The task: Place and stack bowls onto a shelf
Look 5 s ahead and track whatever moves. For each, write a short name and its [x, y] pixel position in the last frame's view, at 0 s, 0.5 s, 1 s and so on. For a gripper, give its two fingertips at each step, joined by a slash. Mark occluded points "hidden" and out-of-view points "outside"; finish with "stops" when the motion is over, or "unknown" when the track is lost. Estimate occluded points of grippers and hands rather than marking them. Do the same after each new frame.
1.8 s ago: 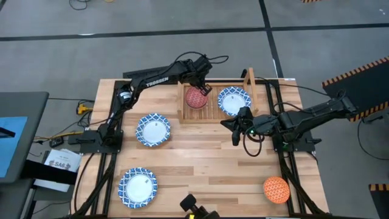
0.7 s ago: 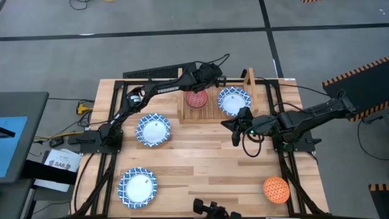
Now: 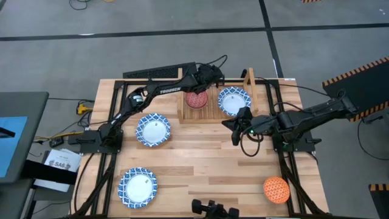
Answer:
robot's left gripper: [211, 75]/[211, 75] [212, 79]/[212, 79] [209, 78]/[209, 78] [210, 82]/[210, 82] [223, 70]/[223, 70] [222, 68]/[222, 68] [169, 103]/[169, 103] [143, 103]/[143, 103] stops
robot's right gripper: [222, 123]/[223, 122] [222, 123]/[223, 122] [222, 123]/[223, 122] [222, 123]/[223, 122] [223, 121]/[224, 120] [230, 115]/[230, 114] [213, 111]/[213, 110] [199, 103]/[199, 103] [197, 103]/[197, 103] [199, 106]/[199, 106] [204, 108]/[204, 108]

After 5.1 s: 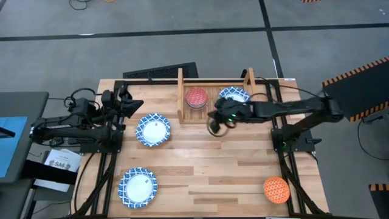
blue and white plate: [153, 130] [153, 130] [153, 130] [153, 130] [163, 138] [189, 154] [207, 161] stops
robot's left gripper: [144, 101]/[144, 101] [148, 105]/[148, 105] [151, 127]/[151, 127] [150, 131]/[150, 131] [157, 138]/[157, 138] [179, 160]/[179, 160] [206, 159]/[206, 159] [195, 145]/[195, 145] [169, 124]/[169, 124] stops
robot's right gripper: [208, 115]/[208, 115] [222, 133]/[223, 131] [221, 131]/[223, 129] [222, 129]/[222, 128] [221, 130]/[221, 129] [221, 130]/[221, 129] [222, 129]/[222, 129] [237, 130]/[238, 129] [234, 152]/[239, 151] [223, 161]/[228, 161] [220, 164]/[222, 164]

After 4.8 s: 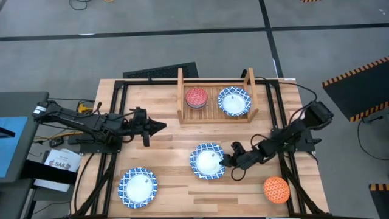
blue and white plate: [208, 161] [207, 154] [216, 122] [221, 109] [225, 104] [229, 100] [232, 98] [233, 100] stops
robot's right gripper: [219, 164]/[223, 164] [219, 160]/[219, 160] [223, 132]/[223, 132] [229, 116]/[229, 116] [234, 115]/[234, 115] [236, 110]/[236, 110] [238, 108]/[239, 109] [240, 106]/[241, 107] [242, 106]/[246, 108] [241, 106]/[246, 112] [240, 110]/[247, 115]

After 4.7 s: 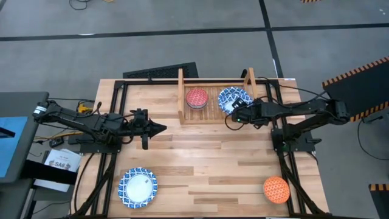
robot's left gripper: [167, 127]/[167, 127] [167, 126]/[167, 126] [167, 123]/[167, 123] [167, 119]/[167, 119] stops
robot's right gripper: [240, 107]/[246, 112] [240, 112]/[247, 116] [239, 109]/[246, 112] [237, 117]/[243, 118] [231, 124]/[231, 124] [231, 114]/[231, 114] [231, 113]/[231, 113] [233, 111]/[233, 111] [232, 116]/[232, 116] [233, 118]/[233, 118] [237, 112]/[237, 112]

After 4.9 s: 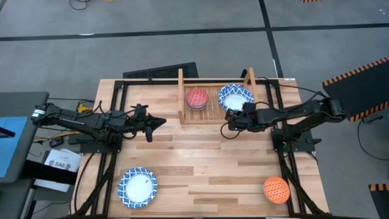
orange patterned bowl: [277, 190] [277, 190] [277, 190] [277, 190] [277, 190] [277, 190] [277, 190] [276, 190] [272, 190] [262, 185] [247, 171]
robot's right gripper: [237, 113]/[237, 113] [236, 111]/[236, 111] [231, 111]/[231, 111] [239, 110]/[239, 110] [221, 132]/[222, 131] [223, 141]/[224, 140] [237, 163]/[239, 159] [264, 188]/[271, 186] [261, 193]/[268, 191] [255, 184]/[262, 182] [236, 164]/[242, 162]

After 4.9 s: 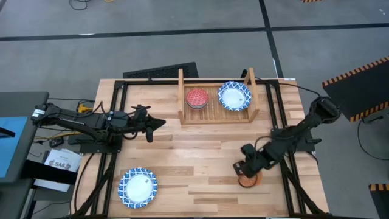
orange patterned bowl: [250, 175] [234, 156] [231, 152] [229, 153] [222, 144] [206, 114] [198, 97] stops
robot's right gripper: [240, 169]/[246, 167] [221, 151]/[226, 149] [224, 170]/[228, 166] [222, 170]/[226, 164] [221, 162]/[222, 162] [195, 122]/[195, 121] [200, 108]/[200, 107] [202, 103]/[201, 102] [200, 104]/[199, 102] [199, 104]/[198, 102] [199, 107]/[198, 103]

